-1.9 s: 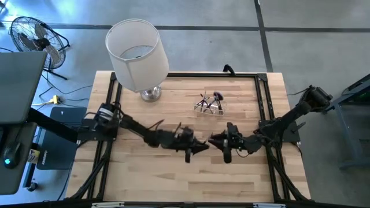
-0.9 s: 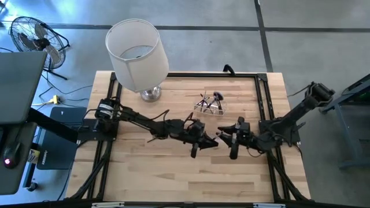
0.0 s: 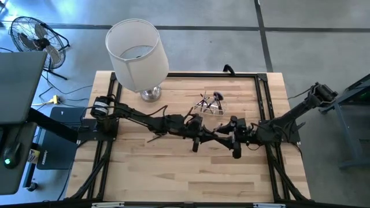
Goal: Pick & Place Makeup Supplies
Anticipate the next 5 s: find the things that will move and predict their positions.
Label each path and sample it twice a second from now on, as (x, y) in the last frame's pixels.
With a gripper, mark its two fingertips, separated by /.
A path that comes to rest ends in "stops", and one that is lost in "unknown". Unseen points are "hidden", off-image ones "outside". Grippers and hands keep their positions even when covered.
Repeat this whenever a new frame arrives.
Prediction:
slim black makeup brush: (213, 132) (213, 131) (212, 130) (213, 131) (215, 129) (220, 118) (219, 106) (213, 100) (207, 98) (204, 99) (200, 101)
robot's left gripper: (218, 137)/(218, 138) (218, 136)/(218, 136) (219, 134)/(219, 134) (218, 136)/(218, 137) (217, 137)/(217, 140) (214, 123)/(214, 125) (210, 112)/(211, 114) (199, 114)/(200, 117) (191, 115)/(192, 118) (186, 120)/(186, 120) (186, 120)/(186, 121)
robot's right gripper: (215, 139)/(214, 131) (213, 133)/(213, 127) (213, 129)/(213, 126) (213, 129)/(213, 128) (213, 130)/(213, 129) (219, 118)/(219, 117) (220, 103)/(220, 103) (208, 102)/(208, 101) (203, 92)/(204, 92) (198, 98)/(199, 96) (201, 94)/(204, 89)

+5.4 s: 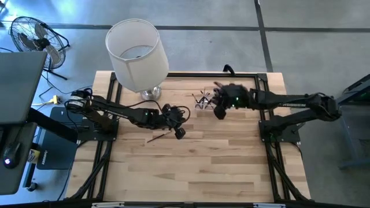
thin silver-tipped makeup brush: (160, 136) (160, 136) (160, 136) (160, 136) (160, 136) (160, 136) (160, 136) (163, 138) (173, 143) stops
robot's left gripper: (186, 119)/(186, 120) (185, 125)/(186, 129) (173, 128)/(174, 133) (163, 135)/(164, 139) (159, 135)/(160, 139) (157, 134)/(159, 138) (158, 138)/(158, 139) (170, 142)/(170, 142) (179, 142)/(179, 142) (176, 143)/(176, 143) (166, 153)/(166, 153)
robot's right gripper: (210, 101)/(212, 99) (210, 120)/(210, 120) (209, 134)/(209, 134) (206, 135)/(206, 135) (205, 134)/(205, 134) (204, 133)/(204, 133) (204, 133)/(204, 133) (217, 140)/(217, 140) (215, 148)/(215, 148) (209, 147)/(209, 147) (192, 145)/(192, 145)

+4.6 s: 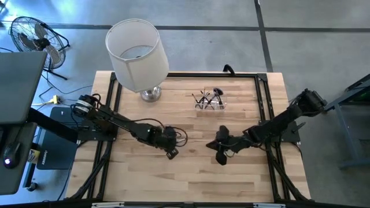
thin silver-tipped makeup brush: (174, 144) (172, 144) (173, 144) (173, 144) (173, 144) (173, 144) (173, 144) (173, 144) (172, 144) (175, 141) (188, 135)
robot's left gripper: (173, 144)/(173, 144) (165, 154)/(165, 154) (156, 149)/(156, 149) (156, 148)/(156, 148) (157, 150)/(157, 150) (162, 145)/(163, 147) (169, 145)/(170, 148) (168, 149)/(168, 149) (168, 149)/(168, 149) (170, 144)/(170, 144) (185, 139)/(185, 139)
robot's right gripper: (207, 146)/(207, 146) (189, 144)/(189, 144) (185, 138)/(185, 138) (186, 138)/(186, 138) (185, 139)/(185, 139) (185, 140)/(185, 140) (185, 140)/(185, 140) (185, 141)/(185, 141) (186, 140)/(186, 139) (207, 138)/(207, 138) (210, 137)/(210, 137)

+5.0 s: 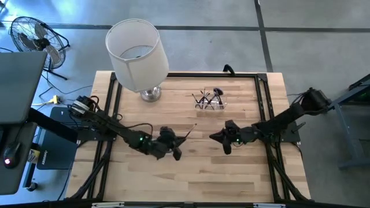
thin silver-tipped makeup brush: (188, 135) (197, 128) (198, 127) (198, 127) (199, 128) (199, 129) (203, 108) (204, 94) (203, 88) (200, 92) (198, 98)
robot's left gripper: (185, 139)/(185, 139) (195, 133)/(195, 133) (196, 133)/(196, 133) (196, 133)/(196, 133) (196, 133)/(196, 135) (190, 128)/(191, 132) (158, 124)/(161, 128) (152, 122)/(152, 124) (147, 120)/(148, 122) stops
robot's right gripper: (210, 137)/(210, 137) (202, 133)/(202, 130) (199, 123)/(199, 119) (199, 120)/(199, 119) (199, 122)/(199, 122) (199, 124)/(199, 124) (201, 107)/(201, 106) (203, 85)/(203, 84) (197, 93)/(197, 92) (197, 92)/(200, 89) (206, 92)/(209, 89)

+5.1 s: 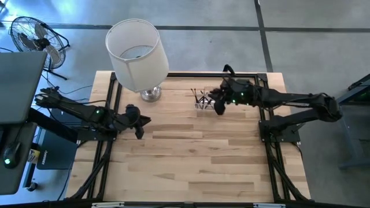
robot's left gripper: (150, 118)/(150, 120) (166, 126)/(166, 128) (174, 126)/(175, 127) (172, 119)/(172, 119) (155, 117)/(155, 117) (149, 119)/(149, 119) (146, 118)/(146, 118) (146, 113)/(146, 113) stops
robot's right gripper: (208, 95)/(209, 92) (209, 117)/(209, 116) (211, 125)/(211, 125) (210, 121)/(210, 121) (210, 114)/(210, 114) (210, 113)/(211, 113) (210, 113)/(211, 113) (211, 114)/(211, 114) stops

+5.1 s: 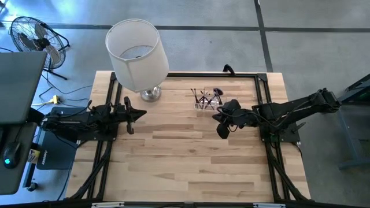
robot's right gripper: (213, 117)/(213, 117) (216, 119)/(216, 119) (217, 125)/(217, 125) (223, 131)/(223, 131) (228, 126)/(228, 126) (231, 119)/(231, 119) (233, 117)/(233, 117) (233, 121)/(233, 121) stops

